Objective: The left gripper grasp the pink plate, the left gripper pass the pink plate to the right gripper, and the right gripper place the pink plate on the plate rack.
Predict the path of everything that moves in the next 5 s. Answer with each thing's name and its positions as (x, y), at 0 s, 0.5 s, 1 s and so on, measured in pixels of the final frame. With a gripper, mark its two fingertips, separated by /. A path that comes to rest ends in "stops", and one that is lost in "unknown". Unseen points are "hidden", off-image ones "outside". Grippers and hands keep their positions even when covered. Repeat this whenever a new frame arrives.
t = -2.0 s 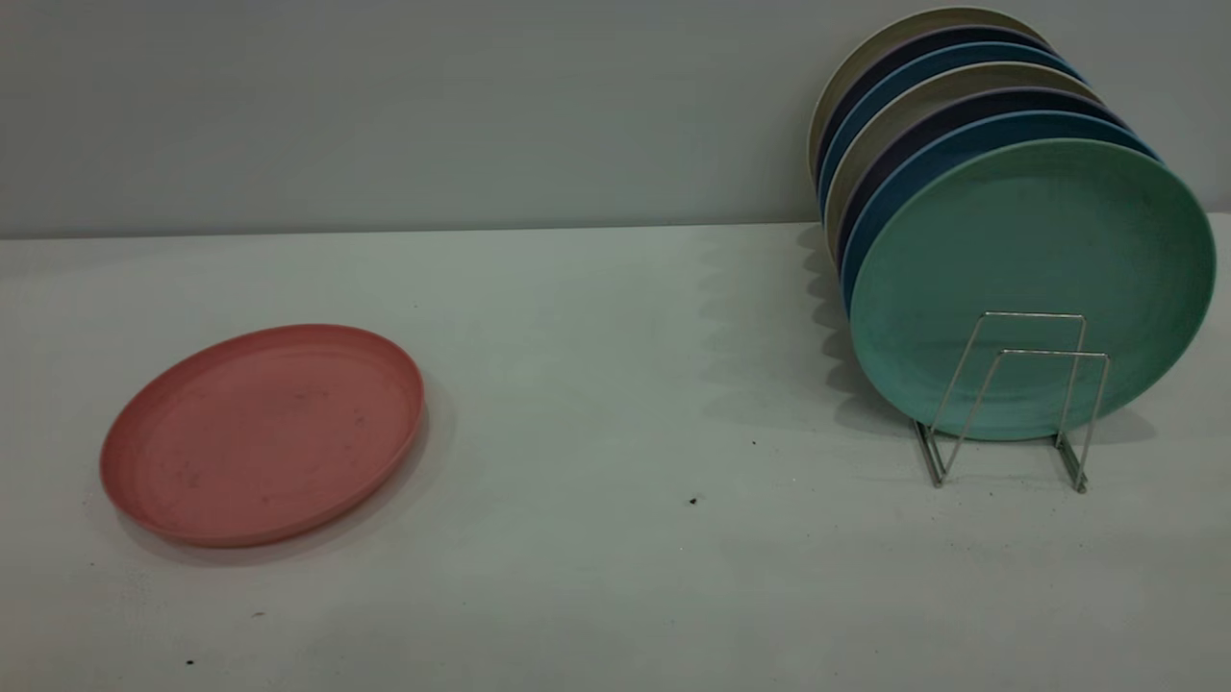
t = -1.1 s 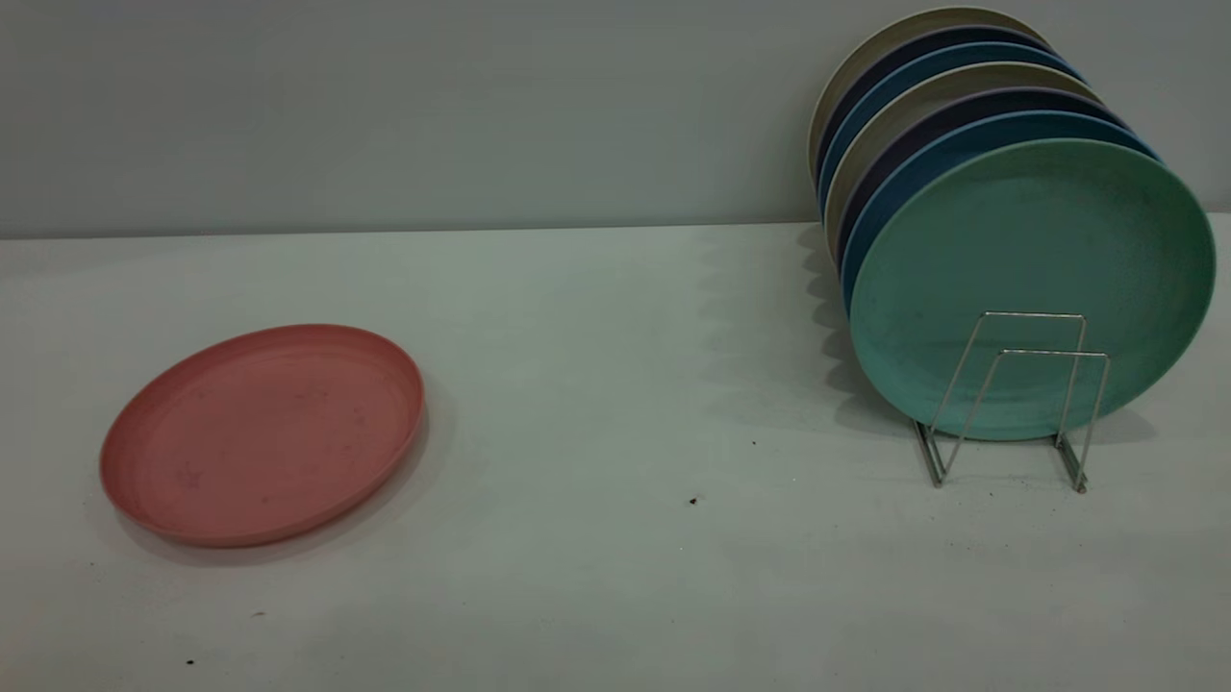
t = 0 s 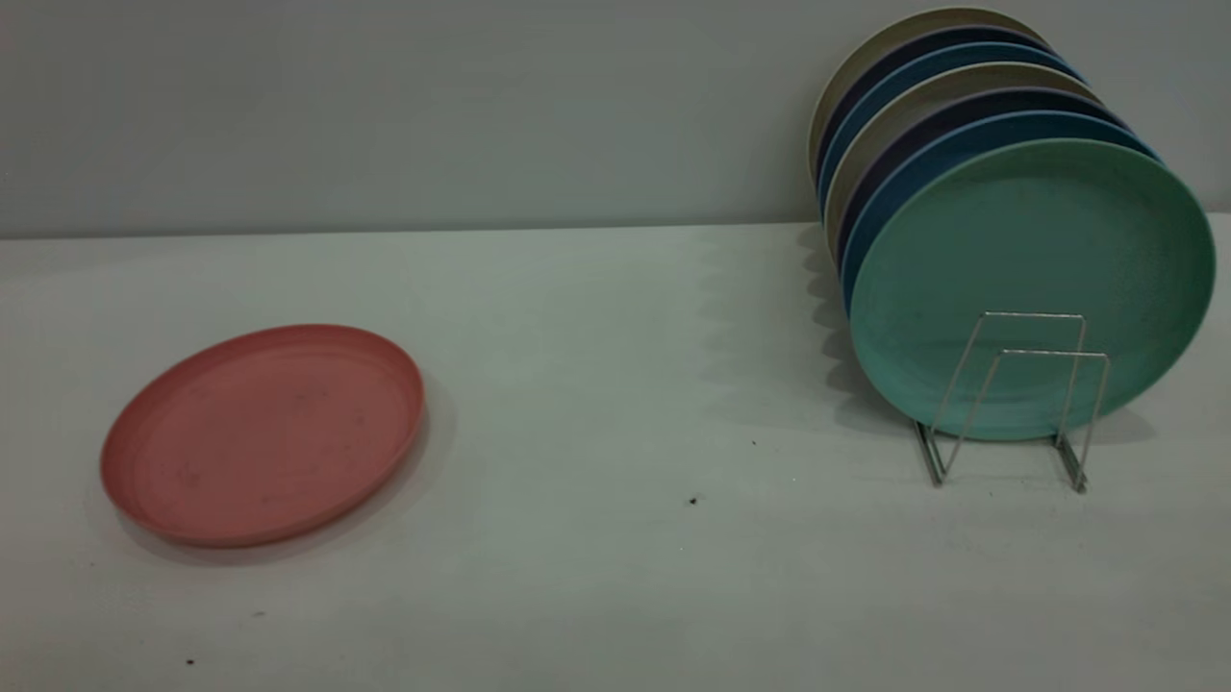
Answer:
pink plate: (264, 434) (264, 434) (264, 434) (264, 434) (264, 434) (275, 430) (310, 404) (350, 356) (501, 361) (673, 396) (760, 409)
robot's left gripper: outside outside (26, 325)/(102, 290) (68, 342)/(129, 302) (47, 474)/(99, 426) (90, 513)/(137, 467) (180, 487)/(192, 474) (175, 379)/(176, 378) (354, 355)/(355, 355) (507, 376)/(508, 376) (595, 381)/(597, 381)
robot's right gripper: outside outside outside outside outside outside outside (1154, 179)/(1220, 209) (951, 279)/(993, 309) (901, 349)/(934, 381) (910, 358)/(940, 382)

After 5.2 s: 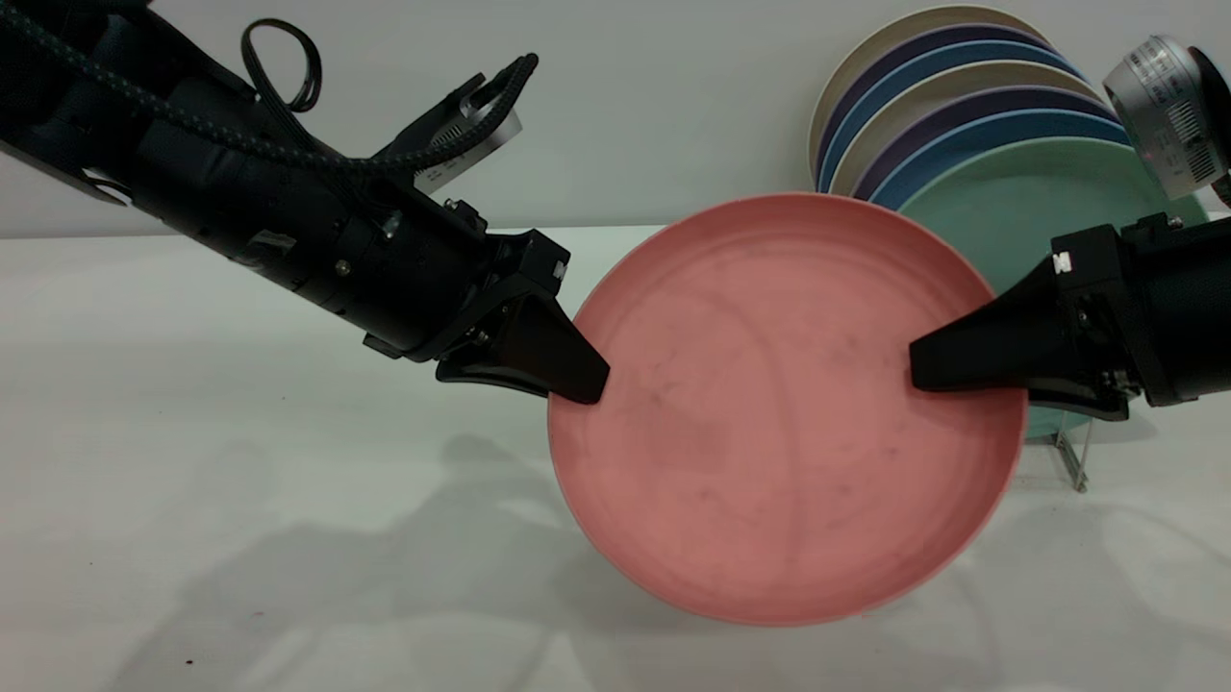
pink plate: (787, 409) (790, 411) (902, 396) (1049, 288) (1103, 182) (1100, 199) (1073, 271) (1048, 327) stops
robot's left gripper: (599, 382)/(601, 381) (570, 349)/(614, 309) (296, 396)/(339, 352) (197, 437)/(248, 407) (195, 433)/(247, 404) (193, 430)/(245, 403) (191, 427)/(245, 400) (164, 425)/(222, 405) outside outside outside
robot's right gripper: (921, 366)/(932, 376) (928, 379)/(932, 382) (964, 331)/(967, 329) (1141, 183)/(1142, 175) (1184, 7)/outside (1156, 85)/(1156, 77) (1128, 156)/(1128, 125) (1085, 143)/(1124, 85) outside outside outside

